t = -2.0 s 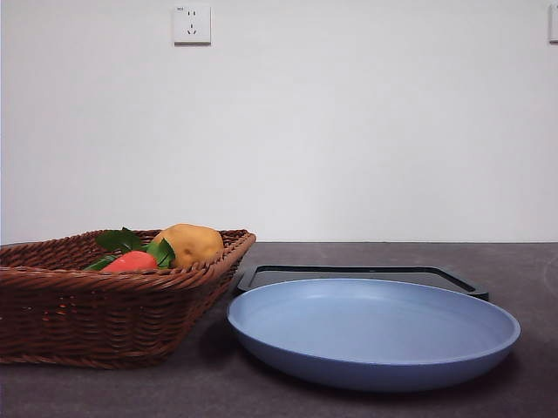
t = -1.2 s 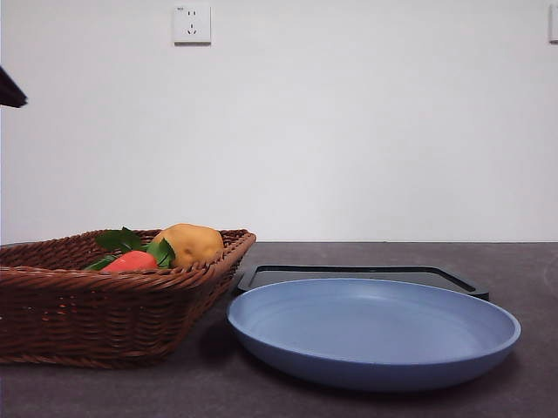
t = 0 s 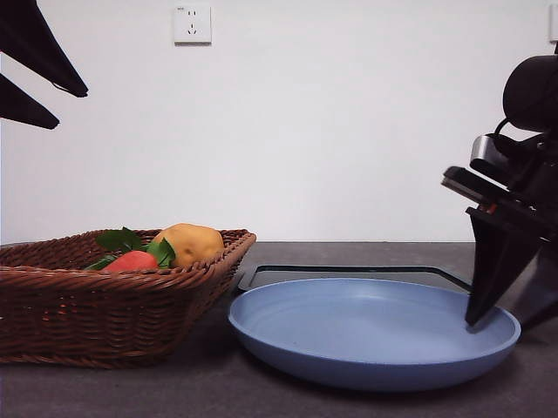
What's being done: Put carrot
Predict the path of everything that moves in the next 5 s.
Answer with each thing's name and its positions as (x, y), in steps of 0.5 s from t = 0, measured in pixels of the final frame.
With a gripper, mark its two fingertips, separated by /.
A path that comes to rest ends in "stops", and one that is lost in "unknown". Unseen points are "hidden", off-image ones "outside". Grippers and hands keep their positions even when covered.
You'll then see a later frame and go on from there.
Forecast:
blue plate: (373, 333) (383, 306) (419, 240) (433, 216) (428, 211) (414, 199) (398, 210) (399, 240) (368, 248) (360, 267) (359, 270)
carrot with green leaves: (126, 266) (127, 266) (130, 267) (138, 267) (186, 192) (300, 36) (378, 183) (418, 218) (379, 236) (370, 255) (370, 258)
left gripper: (85, 92)/(58, 124) (103, 88)/(65, 128) (133, 240)/(97, 248) (133, 296)/(109, 289) (187, 200)/(165, 204) (333, 22)/(306, 53) (384, 157)/(336, 179) (239, 28)/(196, 17) outside outside outside
right gripper: (471, 323)/(518, 329) (489, 297)/(506, 303) (529, 224)/(544, 233) (545, 198)/(556, 208) (541, 196)/(554, 207) (529, 190)/(545, 201) (512, 192)/(526, 204) (505, 233)/(519, 242) (445, 246)/(454, 252) (425, 263)/(449, 276) (456, 160)/(471, 168)

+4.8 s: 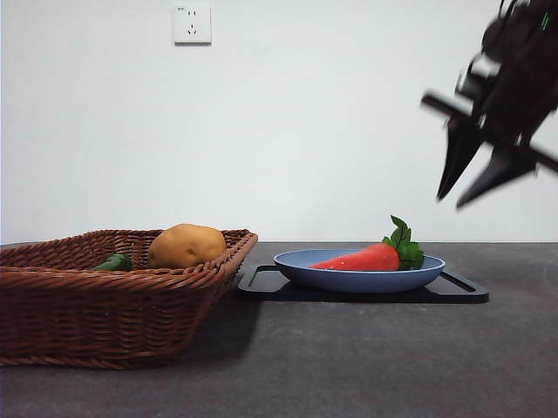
left gripper: outside outside (25, 18)/(0, 49) (2, 53)/(0, 85) outside outside outside outside outside outside outside
right gripper: (439, 198)/(459, 206) (476, 114)/(486, 121) (510, 52)/(514, 57) (513, 98)/(518, 104) (514, 99)/(518, 106) (514, 99)/(518, 106) (514, 99)/(518, 106) (515, 100)/(519, 107) outside outside outside

